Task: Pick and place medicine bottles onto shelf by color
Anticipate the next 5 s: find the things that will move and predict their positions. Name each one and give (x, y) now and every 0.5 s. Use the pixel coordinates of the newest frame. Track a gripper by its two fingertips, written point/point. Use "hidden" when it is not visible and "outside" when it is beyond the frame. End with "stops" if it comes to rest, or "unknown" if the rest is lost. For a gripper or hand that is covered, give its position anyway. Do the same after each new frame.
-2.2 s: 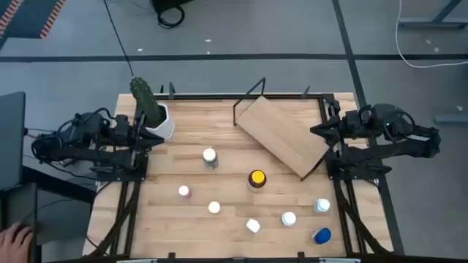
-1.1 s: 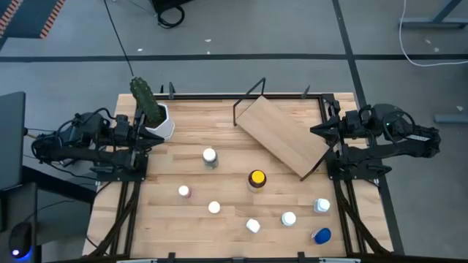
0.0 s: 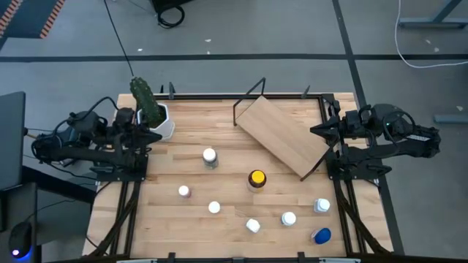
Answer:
robot's left gripper: (164, 138)/(163, 138) (167, 126)/(166, 127) (163, 122)/(159, 127) (189, 134)/(189, 140) (195, 158)/(199, 167) (199, 157)/(208, 171) (198, 161)/(207, 175) (199, 156)/(208, 171) (200, 149)/(208, 164) (203, 146)/(210, 161) (205, 144)/(213, 157)
robot's right gripper: (309, 131)/(308, 129) (308, 129)/(308, 127) (308, 129)/(308, 127) (306, 126)/(306, 124) (301, 128)/(300, 127) (296, 129)/(295, 129) (281, 130)/(281, 129) (279, 133)/(279, 130) (279, 132)/(279, 129) (267, 120)/(269, 113) (260, 126)/(266, 117)

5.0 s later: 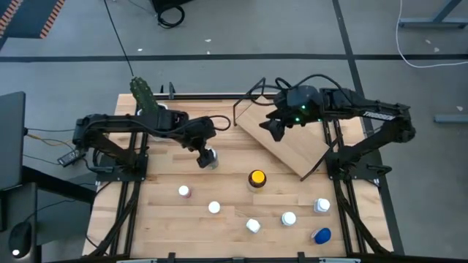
amber bottle with yellow cap: (257, 180) (257, 180) (257, 180) hidden hidden hidden hidden (270, 114) (269, 109) (268, 102) (267, 101)
robot's left gripper: (205, 144)/(213, 157) (202, 144)/(211, 156) (203, 132)/(213, 143) (203, 131)/(211, 144) (203, 132)/(210, 146) (202, 132)/(210, 146) (201, 132)/(209, 146) (201, 132)/(209, 146) (201, 136)/(209, 149) stops
robot's right gripper: (260, 126)/(266, 117) (264, 147)/(269, 137) (261, 181)/(263, 169) (255, 184)/(259, 168) (256, 184)/(261, 168) (255, 183)/(260, 169) (260, 173)/(263, 162) (267, 126)/(274, 118) (266, 111)/(273, 104) (266, 97)/(273, 91) (265, 98)/(275, 91)

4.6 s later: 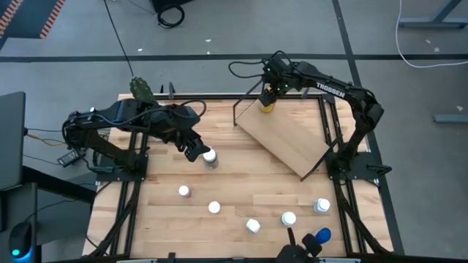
robot's left gripper: (200, 138)/(210, 149) (200, 137)/(210, 149) (199, 133)/(209, 145) (189, 127)/(197, 138) (181, 119)/(190, 130) (181, 120)/(190, 130) (180, 121)/(190, 130) stops
robot's right gripper: (266, 97)/(273, 92) (264, 98)/(275, 91) (253, 101)/(262, 90) (233, 137)/(240, 125) (220, 154)/(227, 141) (208, 156)/(214, 142) (207, 165)/(212, 151) (205, 162)/(211, 148) stops

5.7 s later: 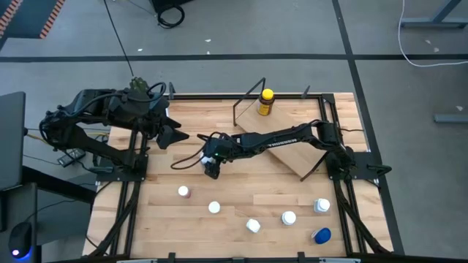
grey bottle with white cap: (208, 160) (208, 160) (209, 160) hidden hidden (254, 120) (252, 117) stops
robot's left gripper: (181, 126)/(189, 137) (181, 126)/(189, 137) (181, 126)/(189, 137) (181, 127)/(189, 137) (180, 131)/(188, 142) (180, 131)/(188, 142) (181, 131)/(188, 142) (181, 132)/(188, 142) (183, 133)/(191, 143) (197, 138)/(204, 151) (205, 135)/(210, 150)
robot's right gripper: (205, 164)/(211, 151) (204, 163)/(210, 150) (208, 161)/(212, 151) (227, 147)/(232, 138) (247, 122)/(255, 116) (250, 119)/(259, 114) (248, 116)/(257, 112) (249, 115)/(259, 110) (248, 114)/(260, 108) (254, 146)/(264, 137) (267, 192)/(273, 178)

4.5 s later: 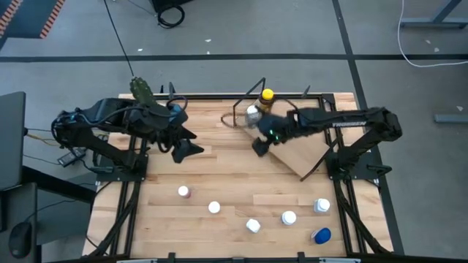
small round white bottle: (288, 218) (288, 218) (288, 218) hidden hidden hidden hidden hidden hidden hidden (281, 119)
robot's left gripper: (197, 138)/(204, 151) (205, 135)/(210, 150) stops
robot's right gripper: (254, 146)/(264, 137) (267, 192)/(273, 178) (284, 221)/(288, 204) (288, 228)/(291, 210) (288, 225)/(292, 208) (289, 223)/(293, 209) (288, 222)/(291, 212) (272, 201)/(276, 191) (260, 157)/(266, 148) (275, 132)/(282, 125) (279, 122)/(287, 118)

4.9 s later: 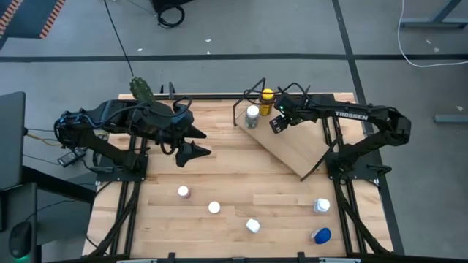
robot's left gripper: (206, 137)/(211, 152) (206, 136)/(211, 151) (206, 136)/(211, 151) (206, 136)/(212, 151) (206, 129)/(213, 144) (207, 134)/(210, 151) (206, 140)/(208, 158) (204, 154)/(205, 170) (208, 170)/(210, 186) (208, 180)/(210, 197) (207, 182)/(209, 200)
robot's right gripper: (278, 123)/(287, 118) (279, 117)/(287, 113) (279, 117)/(288, 113) (274, 113)/(284, 108) (261, 133)/(270, 127) (260, 171)/(268, 163) (253, 212)/(258, 199) (248, 224)/(251, 210) (250, 228)/(251, 212) (253, 237)/(253, 218) (252, 233)/(253, 216)

